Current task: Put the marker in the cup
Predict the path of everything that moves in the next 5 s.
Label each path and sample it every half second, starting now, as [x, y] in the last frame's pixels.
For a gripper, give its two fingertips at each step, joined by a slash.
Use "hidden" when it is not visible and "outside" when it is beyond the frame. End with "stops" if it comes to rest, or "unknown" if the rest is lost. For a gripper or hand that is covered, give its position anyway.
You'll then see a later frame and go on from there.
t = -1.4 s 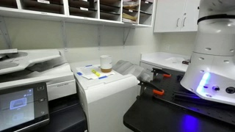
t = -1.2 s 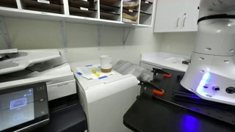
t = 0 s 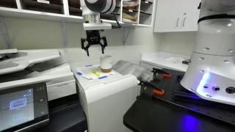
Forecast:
yellow marker: [95, 73] [95, 73] [95, 73] [95, 73] [95, 73] [95, 73] [89, 73] [82, 64] [79, 54] [84, 48] [89, 45]
gripper: [102, 54]/[89, 56] [102, 61]/[88, 64] [101, 64]/[88, 66] [101, 65]/[87, 66] [101, 71]/[88, 73] [98, 75]/[90, 76] [91, 74]/[89, 75] [81, 67]/[78, 66] [80, 55]/[77, 54] [84, 45]/[81, 44] [90, 44]/[88, 43]

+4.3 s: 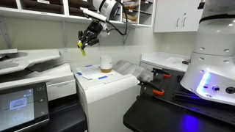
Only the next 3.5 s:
yellow marker: [82, 49] [87, 46] [92, 46] [96, 48] [99, 50] [102, 55] [105, 62] [105, 62]
gripper: [82, 49]/[79, 48] [89, 44]/[86, 43] [93, 44]/[91, 43] [96, 47]/[95, 47] [98, 49]/[96, 49] [101, 52]/[98, 51] [102, 53]/[95, 51] [104, 54]/[94, 51]

